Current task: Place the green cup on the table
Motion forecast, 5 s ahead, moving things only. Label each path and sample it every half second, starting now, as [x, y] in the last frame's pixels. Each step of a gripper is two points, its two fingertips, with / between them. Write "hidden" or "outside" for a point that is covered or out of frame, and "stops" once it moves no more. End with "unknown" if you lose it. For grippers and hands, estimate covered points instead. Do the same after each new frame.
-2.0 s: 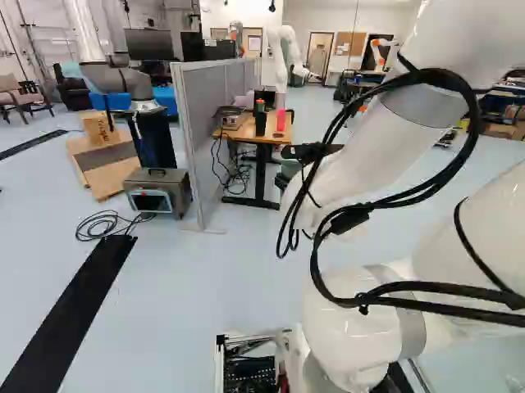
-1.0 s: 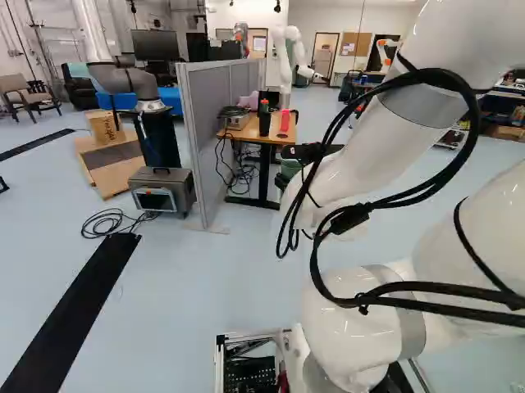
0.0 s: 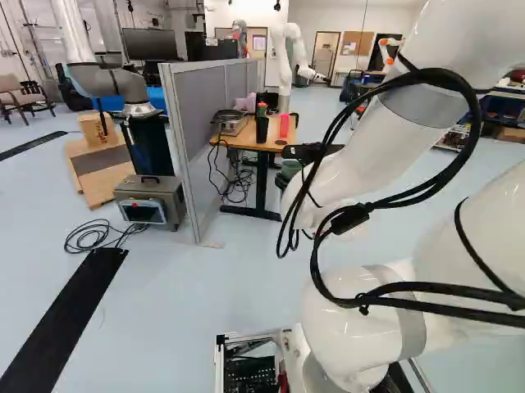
green cup: [290, 179] [290, 179] [290, 179] [291, 174] [291, 162] [292, 150] [292, 142] hidden hidden hidden hidden
black two-finger gripper: [277, 178]/[304, 181] [277, 178]/[304, 181] [277, 178]/[304, 181] [278, 173]/[304, 176] [278, 162]/[304, 165] [279, 150]/[304, 153] [279, 142]/[303, 145] [278, 140]/[301, 142] [277, 137]/[298, 140] [275, 137]/[295, 140] [272, 140]/[291, 143]

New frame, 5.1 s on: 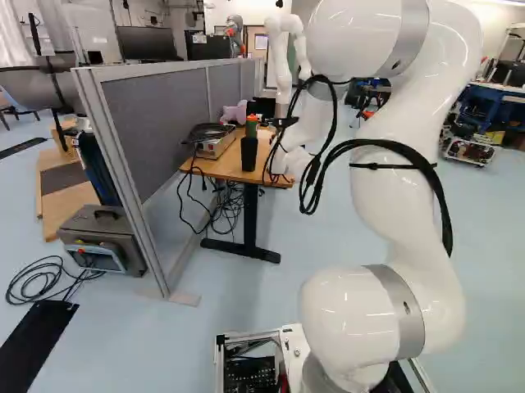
black two-finger gripper: [272, 141]/[290, 143] [269, 146]/[288, 149] [266, 150]/[288, 153] [262, 151]/[291, 155] [258, 149]/[293, 152] [258, 147]/[294, 151] [258, 150]/[296, 153] [260, 153]/[299, 156] [262, 158]/[303, 162] [265, 168]/[309, 172] [267, 176]/[314, 180]

